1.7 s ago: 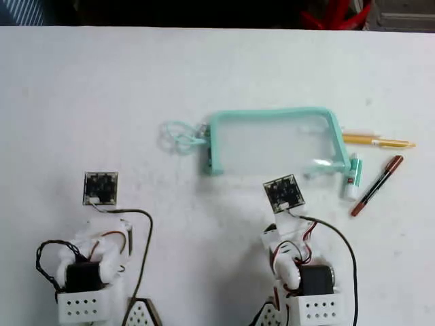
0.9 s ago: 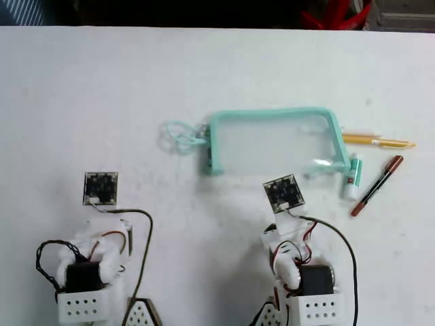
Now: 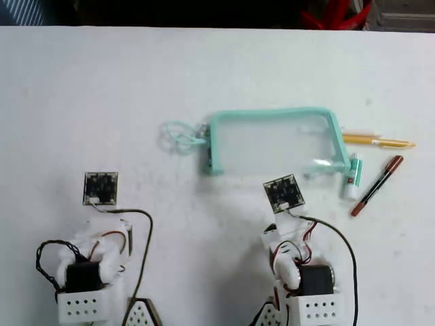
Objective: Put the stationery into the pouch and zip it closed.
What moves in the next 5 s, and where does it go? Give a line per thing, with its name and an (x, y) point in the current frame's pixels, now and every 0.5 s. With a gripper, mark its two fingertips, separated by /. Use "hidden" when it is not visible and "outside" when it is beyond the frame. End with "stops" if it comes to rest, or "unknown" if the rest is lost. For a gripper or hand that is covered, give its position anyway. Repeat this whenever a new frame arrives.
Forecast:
left gripper: (106, 220)/(111, 220) (106, 220)/(111, 220) (106, 220)/(111, 220) (106, 213)/(111, 213) (106, 179)/(111, 179) (107, 154)/(111, 154) (108, 143)/(113, 143) (113, 142)/(131, 144) (128, 140)/(148, 143) (134, 139)/(153, 142) (134, 139)/(153, 143)

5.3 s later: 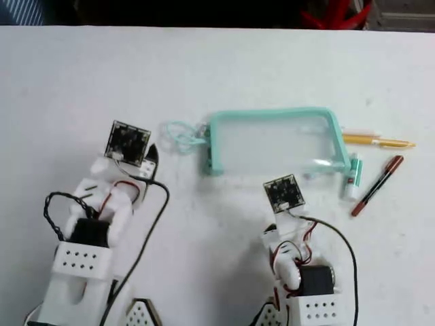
left gripper: (134, 140)/(154, 143) (136, 142)/(155, 145) (136, 144)/(156, 145) (130, 143)/(152, 143) (122, 141)/(147, 139) (96, 143)/(127, 135) (78, 144)/(112, 132) (73, 143)/(107, 130) (71, 142)/(104, 128) (71, 142)/(104, 127) (76, 140)/(110, 126)
right gripper: (279, 222)/(285, 220) (279, 222)/(285, 220) (279, 222)/(285, 220) (274, 218)/(280, 215) (268, 212)/(274, 209) (258, 207)/(271, 190) (234, 191)/(252, 164) (203, 169)/(220, 138) (183, 152)/(199, 124) (185, 144)/(195, 128) (195, 121)/(200, 115)

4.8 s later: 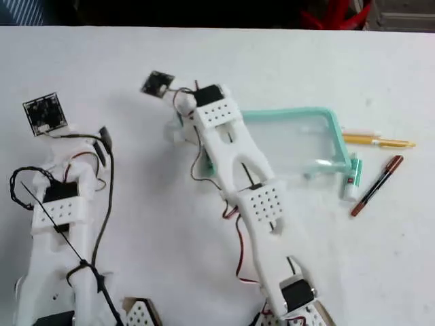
clear pouch with teal zipper: (278, 142) (281, 136) (267, 123) (243, 121) (255, 135) (256, 150) (245, 156) (243, 155) (232, 149) (218, 143) (213, 144)
left gripper: (71, 142)/(104, 126) (89, 141)/(124, 133) (112, 140)/(163, 140) (133, 135)/(200, 143) (150, 138)/(213, 164) (173, 144)/(230, 187) (201, 150)/(252, 198) (219, 140)/(266, 182) (218, 131)/(250, 155) (210, 129)/(223, 134) (204, 135)/(217, 142)
right gripper: (190, 137)/(194, 130) (196, 82)/(202, 76) (199, 23)/(209, 18) (223, 3)/(237, 1) (260, 1)/(277, 0) (275, 0)/(292, 0) (263, 0)/(279, 0) (251, 0)/(267, 0) (255, 2)/(271, 0) (272, 13)/(289, 5) (288, 57)/(314, 31)

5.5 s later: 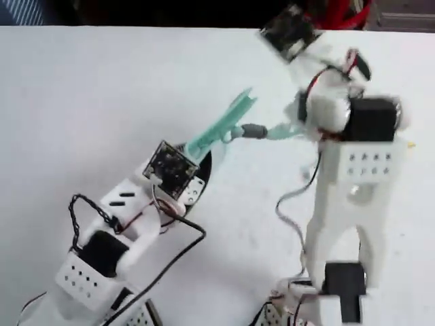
clear pouch with teal zipper: (207, 145) (202, 142) (196, 138) (194, 137) (194, 137) (193, 137) (194, 141) (196, 150) (198, 160) (197, 158) (198, 156)
left gripper: (198, 142)/(210, 149) (193, 141)/(205, 147) (188, 139)/(200, 145) (186, 139)/(198, 144) (186, 139)/(198, 144) (185, 138)/(197, 143) (184, 140)/(197, 145) (184, 147)/(198, 151) (184, 153)/(199, 158) stops
right gripper: (304, 101)/(340, 58) (280, 119)/(325, 84) (257, 137)/(310, 110) (233, 144)/(287, 117) (209, 139)/(257, 112) (203, 137)/(234, 111) (209, 131)/(225, 117) (212, 128)/(227, 111) (216, 125)/(230, 104) (220, 100)/(232, 87) (255, 77)/(272, 67)

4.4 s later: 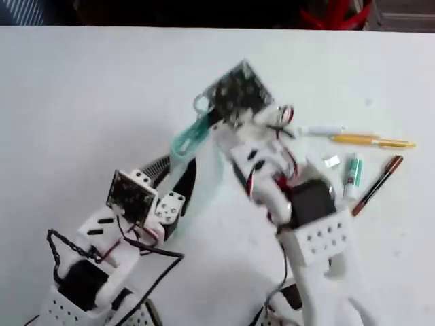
clear pouch with teal zipper: (197, 159) (198, 156) (196, 154) (193, 151) (192, 149) (189, 146) stops
pale lavender pen: (339, 132) (339, 132) hidden (339, 132) (339, 132) (339, 132) (339, 132) (341, 133) (356, 117) hidden hidden
yellow pen: (373, 141) (373, 141) (373, 141) (373, 141) (373, 141) (373, 141) (373, 141) (375, 155) (376, 159) (377, 160) hidden
red and black marker: (377, 185) (377, 185) (377, 185) hidden (377, 185) (377, 185) (377, 185) (376, 191) (375, 193) (374, 194) hidden
left gripper: (181, 153)/(195, 158) (182, 154)/(198, 159) (178, 149)/(192, 154) (173, 146)/(187, 149) (171, 145)/(184, 148) (164, 142)/(179, 145) stops
right gripper: (212, 106)/(224, 92) (252, 75)/(263, 67) (265, 88)/(310, 67) (317, 113)/(383, 93) (337, 134)/(380, 116) (322, 140)/(340, 122) (318, 140)/(331, 123) (321, 135)/(327, 125) (334, 111)/(340, 103) (335, 97)/(342, 90) (316, 107)/(324, 101)

